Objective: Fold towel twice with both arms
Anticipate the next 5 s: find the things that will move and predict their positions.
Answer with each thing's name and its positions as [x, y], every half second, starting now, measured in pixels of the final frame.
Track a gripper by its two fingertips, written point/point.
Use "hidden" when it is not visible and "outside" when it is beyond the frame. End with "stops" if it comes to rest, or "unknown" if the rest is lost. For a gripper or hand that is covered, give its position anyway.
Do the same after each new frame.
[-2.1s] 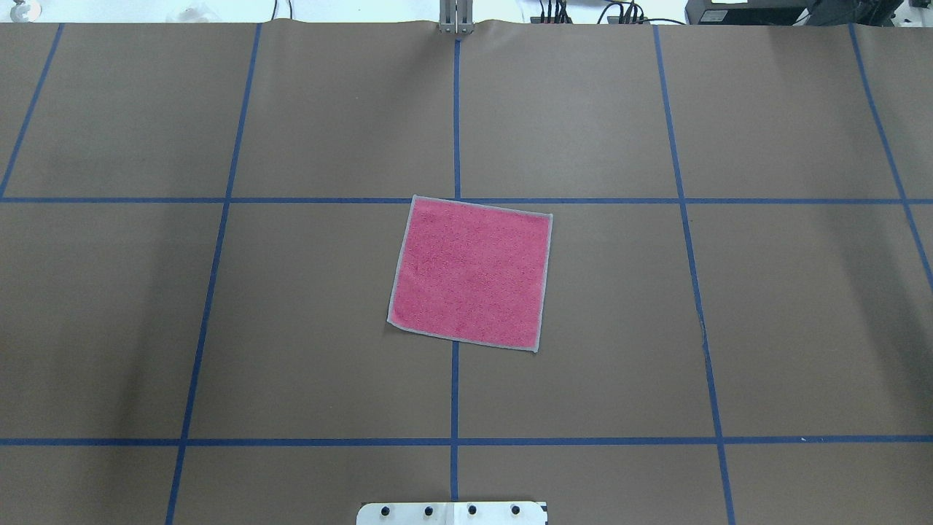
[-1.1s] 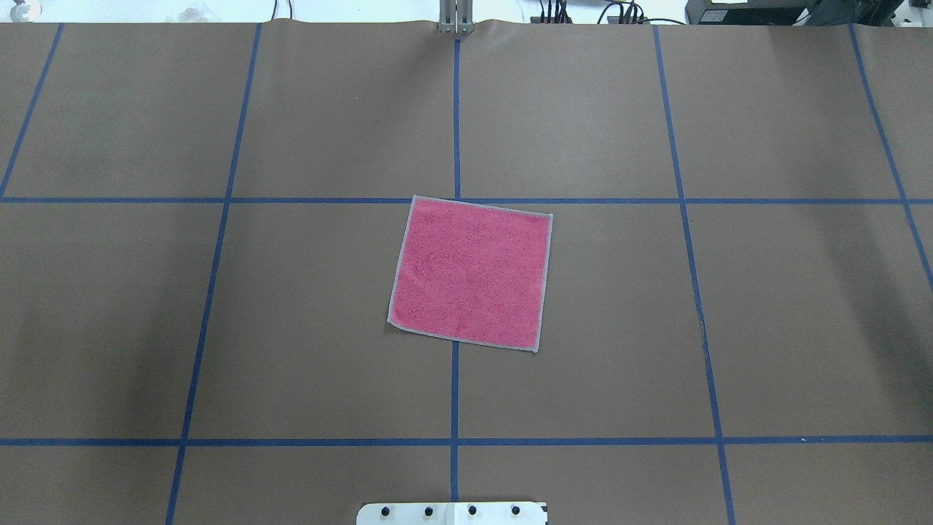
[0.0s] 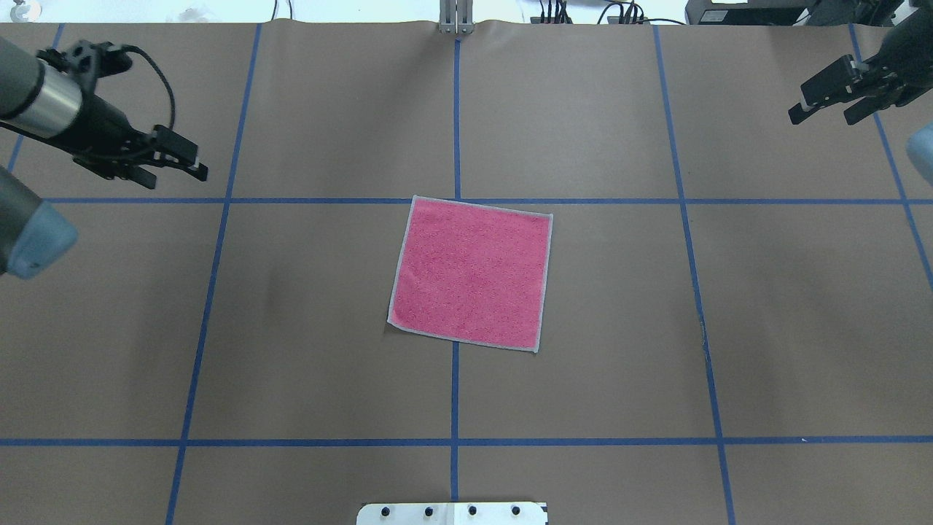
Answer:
robot's left gripper: [154, 183]/[203, 176] [299, 238]/[348, 219] [365, 291]/[414, 271] [379, 318]/[428, 300] [385, 321]/[433, 304] [392, 321]/[430, 308] [396, 321]/[426, 310] [413, 315]/[413, 315] [416, 309]/[416, 309] [412, 276]/[413, 276] [409, 270]/[410, 270]
robot's right gripper: [792, 120]/[844, 120] [760, 141]/[808, 141] [707, 158]/[757, 165] [674, 160]/[725, 168] [669, 160]/[720, 168] [668, 161]/[719, 169] [667, 162]/[718, 170] [655, 176]/[706, 184] [633, 192]/[685, 203] [572, 235]/[626, 248] [533, 274]/[587, 289]

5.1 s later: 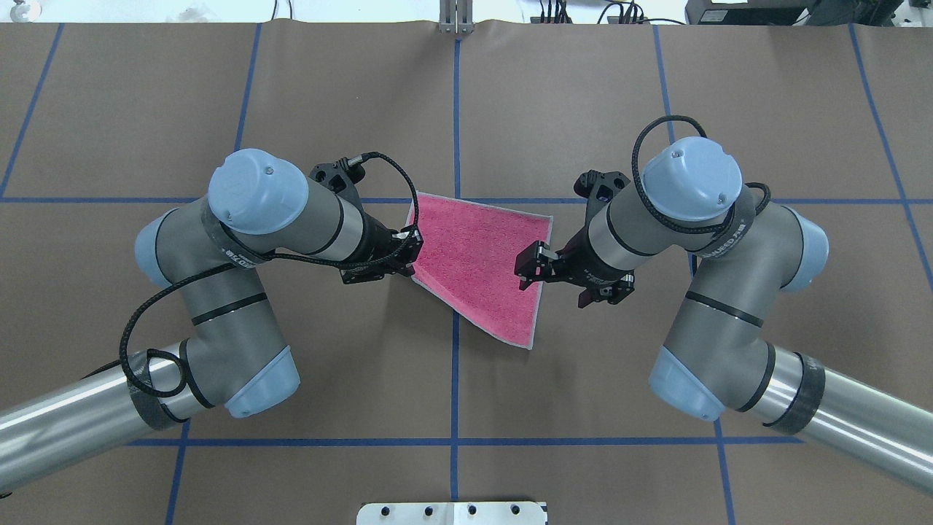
robot's right gripper: [524, 286]/[578, 302] [506, 322]/[559, 343] [507, 327]/[557, 351] [505, 332]/[556, 355] [503, 330]/[553, 354] [495, 323]/[543, 349] [497, 315]/[542, 346] [501, 311]/[539, 341] [500, 317]/[536, 345] [502, 326]/[525, 345] [510, 333]/[510, 333]

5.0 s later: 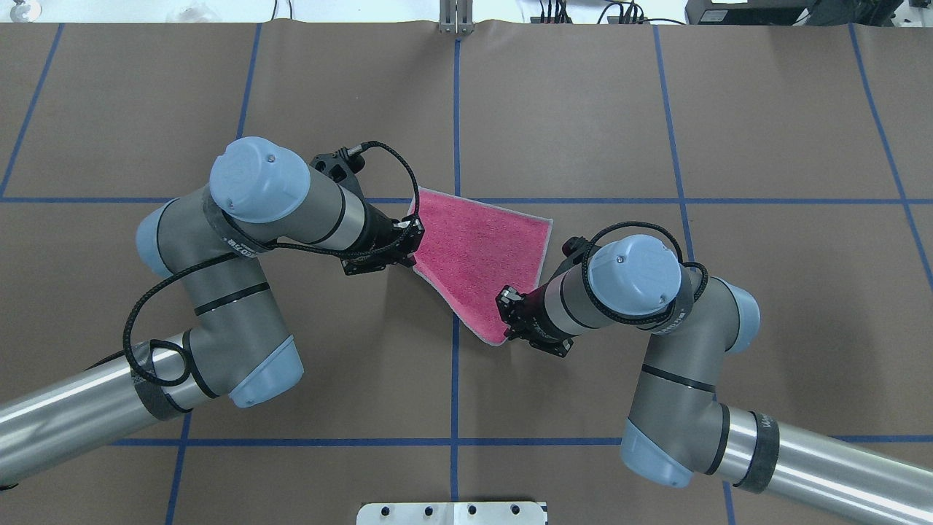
pink and grey towel: [475, 258] [475, 252] [472, 244] [471, 238] [472, 234] [472, 232] stops
robot's left gripper: [411, 260]/[411, 260] [408, 250]/[408, 250] [413, 238]/[413, 238] [407, 216]/[407, 216] [419, 199]/[419, 199] [412, 193]/[412, 193] [411, 193]/[411, 193] [410, 194]/[410, 194] [414, 192]/[414, 192] [410, 195]/[420, 188] [395, 196]/[430, 173]
robot's right gripper: [510, 333]/[510, 334] [509, 306]/[510, 307] [525, 272]/[526, 273] [529, 251]/[530, 252] [533, 232]/[534, 233] [533, 228]/[533, 229] [536, 227]/[536, 228] [539, 228]/[540, 229] [533, 226]/[534, 227] [525, 215]/[540, 232] [520, 197]/[554, 237]

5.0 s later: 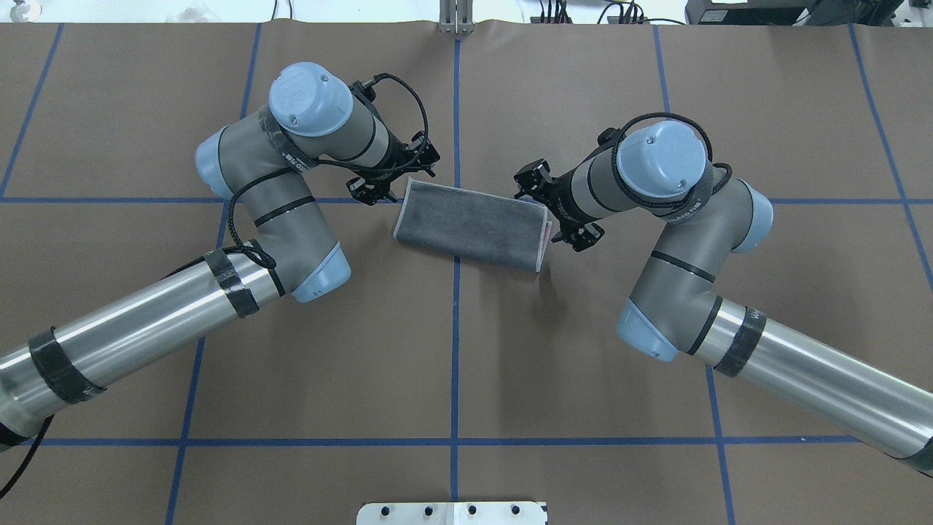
pink and grey towel: [472, 225] [472, 225] [472, 225] [472, 225] [472, 225] [472, 225] [471, 225] [469, 225] [461, 236] [452, 270] [437, 286]
robot's left gripper: [395, 197]/[430, 174] [386, 173]/[421, 148] [380, 171]/[415, 146] [378, 172]/[413, 147] [379, 173]/[413, 149] [379, 176]/[414, 151] [378, 178]/[412, 153] stops
robot's right gripper: [520, 197]/[554, 237] [520, 213]/[555, 253] [527, 231]/[560, 273] [521, 242]/[550, 285] [524, 244]/[548, 282] [530, 248]/[544, 273] [531, 253]/[541, 269] [531, 259]/[532, 260] [511, 275]/[512, 276] [469, 327]/[469, 328] [400, 348]/[401, 349]

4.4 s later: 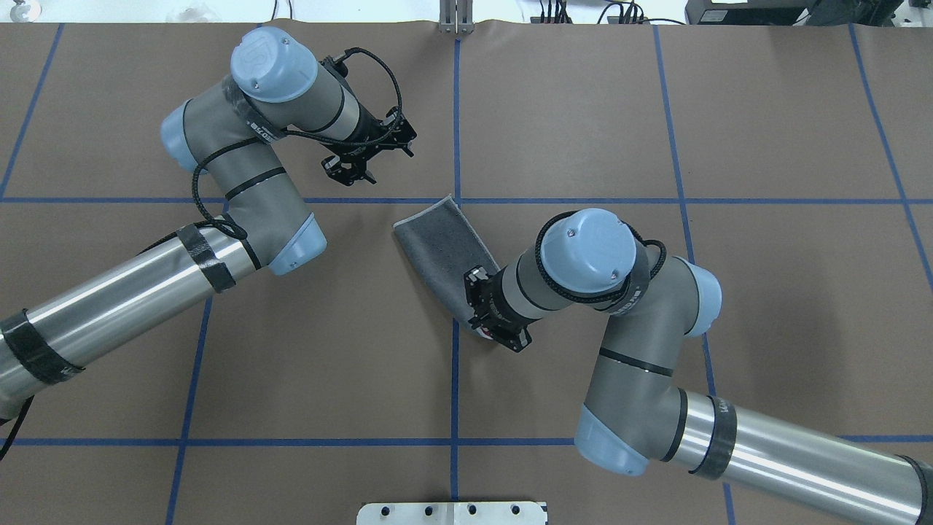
pink and grey towel: [453, 268] [439, 284] [425, 299] [414, 311] [414, 311] [414, 311] [414, 311] [414, 311] [414, 311] [415, 311] [424, 314]
robot's left gripper: [374, 179]/[408, 154] [372, 179]/[406, 154] [371, 178]/[406, 154] [365, 169]/[399, 144] [325, 156]/[360, 128] [281, 208]/[325, 176] [325, 304]/[371, 278] [348, 364]/[395, 342] [357, 374]/[394, 357] [375, 368]/[381, 365] [408, 365]/[409, 364]
robot's right gripper: [476, 320]/[477, 321] [406, 349]/[407, 350] [372, 332]/[390, 355] [382, 294]/[421, 342] [475, 241]/[517, 285] [544, 191]/[589, 225] [558, 177]/[605, 204] stops

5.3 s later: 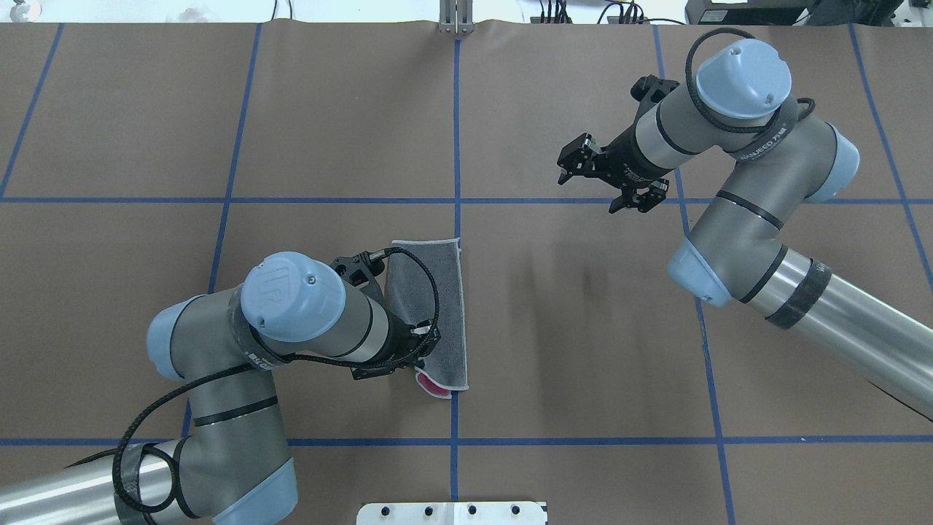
pink and grey towel: [430, 315] [428, 290] [427, 272] [428, 270] [429, 265] [430, 259] [428, 255] [423, 246] [421, 243] [419, 242] [416, 237]
robot's left gripper: [423, 356]/[424, 355] [413, 301]/[414, 301] [425, 270]/[426, 269] [440, 259]/[441, 258] [437, 240]/[437, 239] [435, 229]/[436, 229] [432, 225]/[432, 224] [419, 215]/[420, 214] [418, 211]/[418, 210] [415, 208]/[415, 207] [406, 203]/[407, 202]

